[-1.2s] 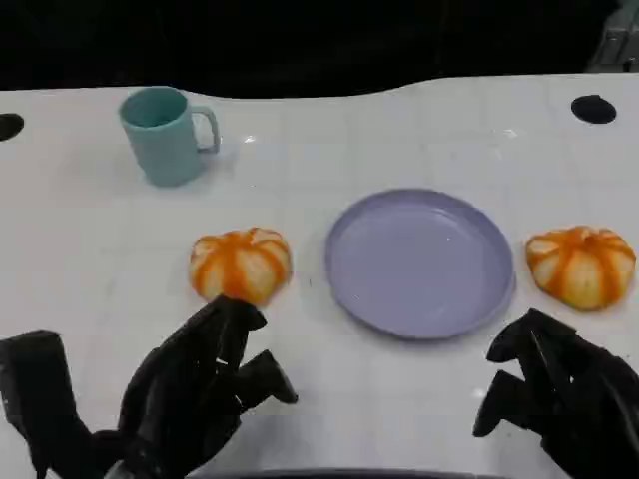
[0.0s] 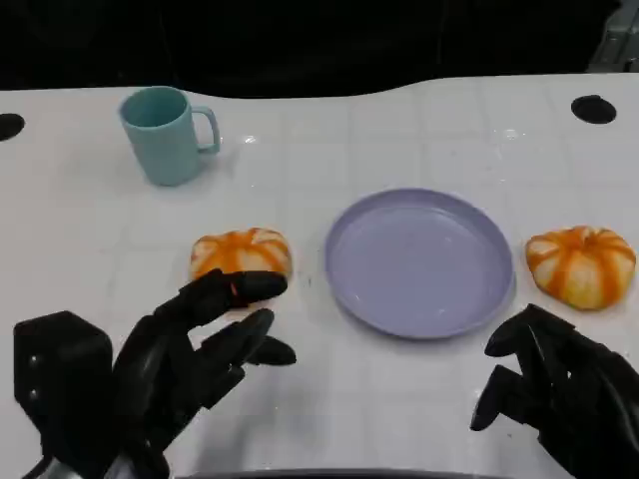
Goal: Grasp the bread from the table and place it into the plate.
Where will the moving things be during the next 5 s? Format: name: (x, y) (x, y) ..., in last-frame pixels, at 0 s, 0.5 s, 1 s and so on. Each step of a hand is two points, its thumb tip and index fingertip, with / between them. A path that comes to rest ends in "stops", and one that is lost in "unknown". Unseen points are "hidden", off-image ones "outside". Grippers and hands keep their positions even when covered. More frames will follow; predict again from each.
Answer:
orange striped bread roll: (241, 267) (241, 267) (241, 267) (241, 267) (241, 267) (241, 267) (241, 267) (242, 267) (247, 264) (255, 259) (297, 189)
hand on the left: (293, 358)/(285, 283) (273, 333)/(282, 241) (236, 325)/(271, 217) (222, 317)/(271, 213) (227, 312)/(276, 215) (234, 309)/(277, 217) (243, 313)/(269, 227) (239, 318)/(268, 235) (240, 312)/(270, 236) (248, 304)/(271, 236) (292, 234)/(306, 167)
hand on the right: (474, 427)/(487, 352) (472, 424)/(484, 349) (472, 423)/(484, 348) (473, 424)/(485, 349) (474, 426)/(486, 351) (475, 428)/(486, 353) (476, 430)/(489, 354) (480, 432)/(493, 356) (483, 433)/(497, 357) stops

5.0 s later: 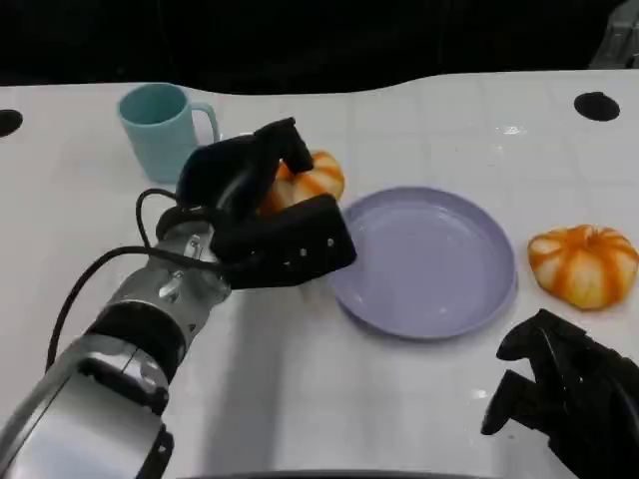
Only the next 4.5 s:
orange striped bread roll: (297, 189) (380, 191) (401, 217) (409, 246) (399, 272) stops
hand on the left: (292, 234)/(306, 167) (371, 236)/(391, 169) (390, 262)/(417, 192) (396, 292)/(432, 218) (392, 287)/(424, 201) (425, 237)/(422, 157) (386, 196)/(385, 131) (346, 259)/(332, 191) (310, 347)/(279, 271) (299, 391)/(265, 317)
hand on the right: (485, 432)/(499, 356) (480, 434)/(493, 358) (477, 436)/(490, 360) (475, 439)/(487, 363) (475, 439)/(487, 363) (475, 437)/(487, 362) stops

